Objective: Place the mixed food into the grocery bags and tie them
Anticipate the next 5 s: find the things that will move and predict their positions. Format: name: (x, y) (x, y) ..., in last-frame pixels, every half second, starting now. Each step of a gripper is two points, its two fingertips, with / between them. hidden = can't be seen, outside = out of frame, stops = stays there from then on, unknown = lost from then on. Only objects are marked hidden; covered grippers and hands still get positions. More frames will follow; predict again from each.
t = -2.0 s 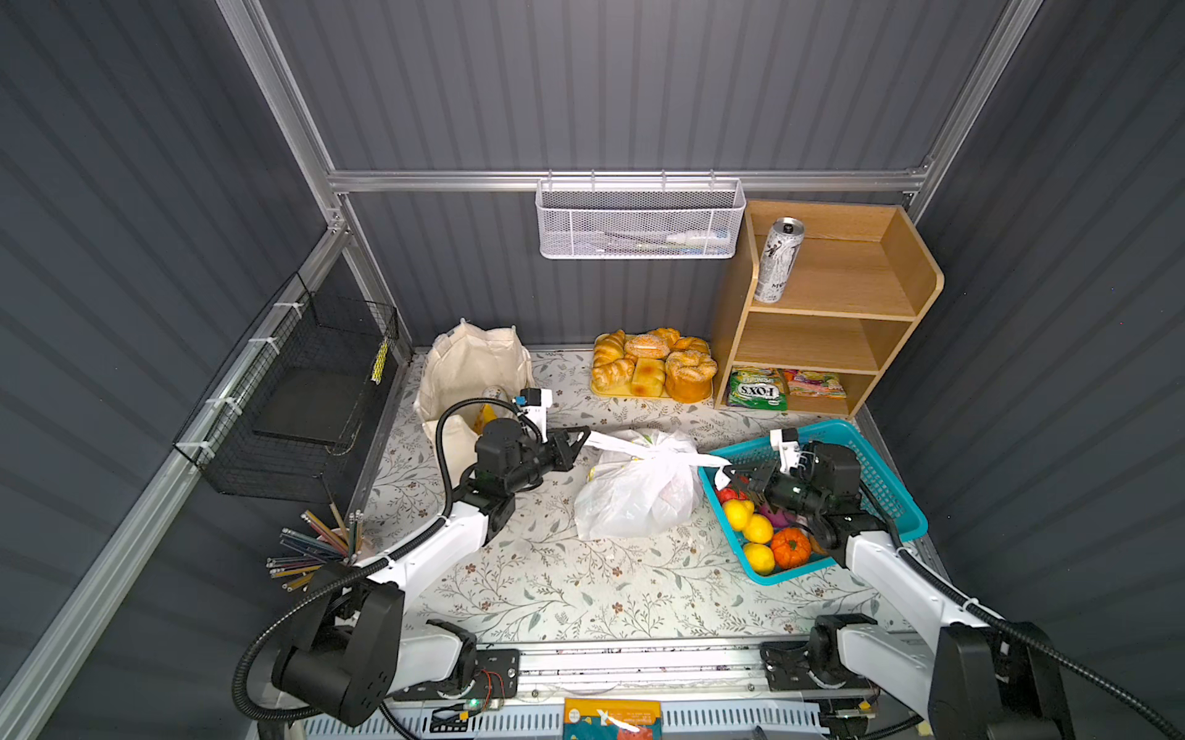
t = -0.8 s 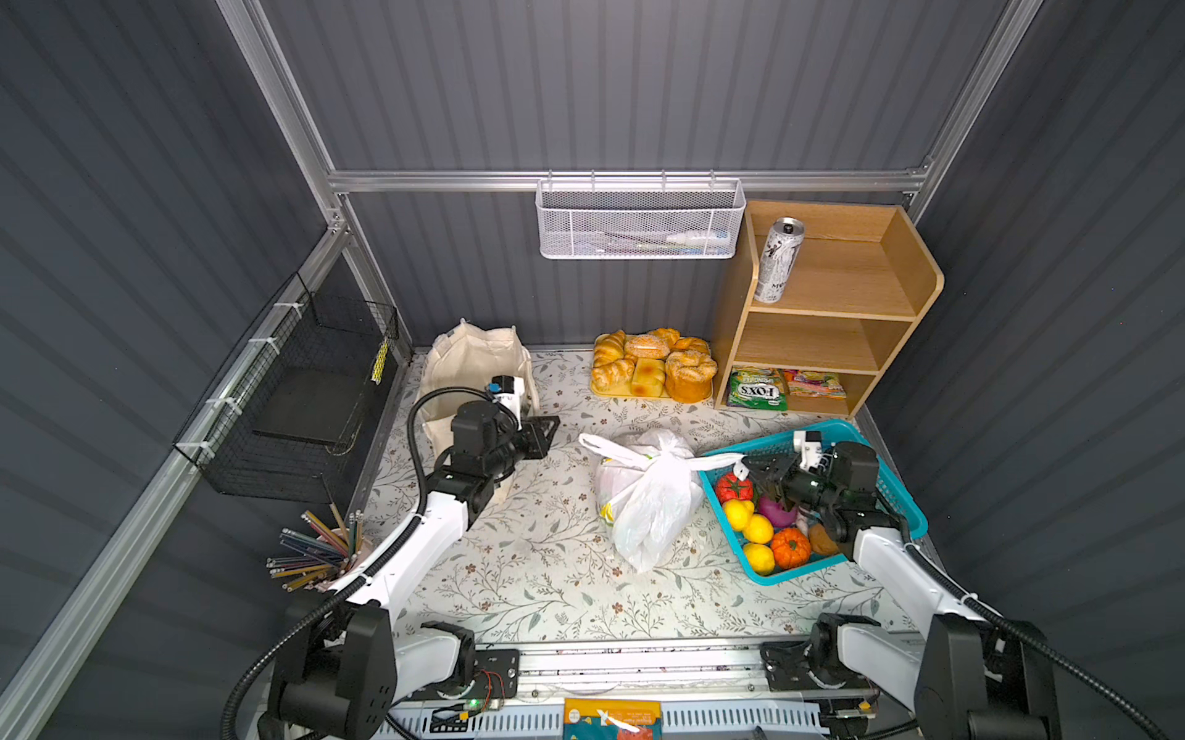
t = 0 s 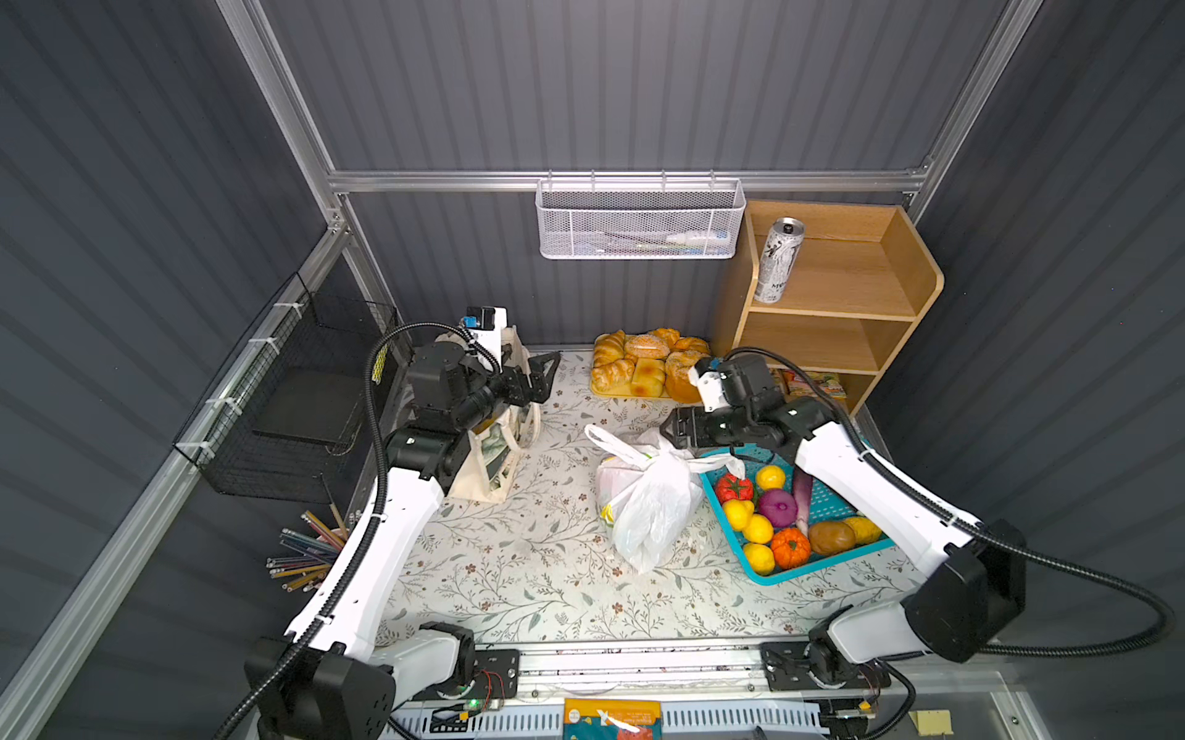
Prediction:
white plastic grocery bag: (648, 496) (648, 496) (647, 496) (658, 481) (687, 443) (716, 406) (703, 376) (671, 350) (636, 365) (634, 385) (631, 406)
cream canvas tote bag: (476, 407) (476, 407) (479, 408) (505, 418) (565, 439) (625, 461) stops
robot's left gripper: (512, 349)/(557, 356) (488, 353)/(537, 354) (485, 351)/(530, 353) (511, 386)/(532, 390) (565, 399)/(565, 399) (635, 409)/(654, 414) (601, 362)/(652, 375) (551, 383)/(598, 389) (580, 407)/(580, 407) stops
robot's right gripper: (661, 427)/(696, 424) (648, 458)/(686, 440) (648, 462)/(660, 457) (657, 455)/(658, 455) (703, 378)/(704, 378) (736, 357)/(737, 357) (753, 324)/(753, 324) (681, 298)/(681, 298) (634, 313)/(635, 313) (633, 394)/(634, 394) (611, 415)/(611, 415)

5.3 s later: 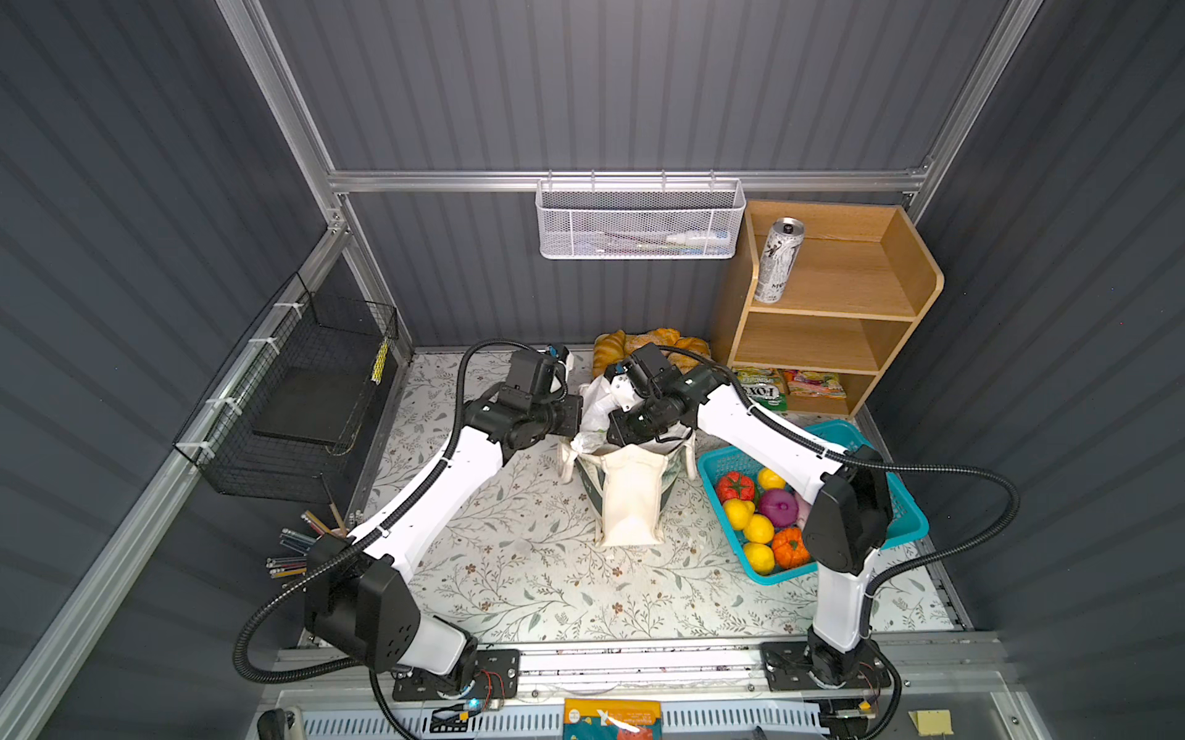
robot's left gripper: (577, 410)/(577, 410) (582, 408)/(582, 408) (583, 409)/(583, 409) (583, 408)/(583, 408) (579, 392)/(593, 395) (561, 367)/(587, 372) (533, 360)/(584, 366) (485, 399)/(537, 400) (448, 436)/(498, 430) (458, 462)/(503, 458) (468, 456)/(510, 456)
robot's right gripper: (608, 436)/(614, 434) (625, 399)/(647, 392) (593, 425)/(608, 423) (604, 430)/(621, 429) (601, 417)/(612, 416) (592, 452)/(604, 452) (635, 388)/(664, 384) (742, 405)/(785, 412) (788, 416)/(839, 430) (789, 436)/(839, 446) (776, 447)/(822, 454)

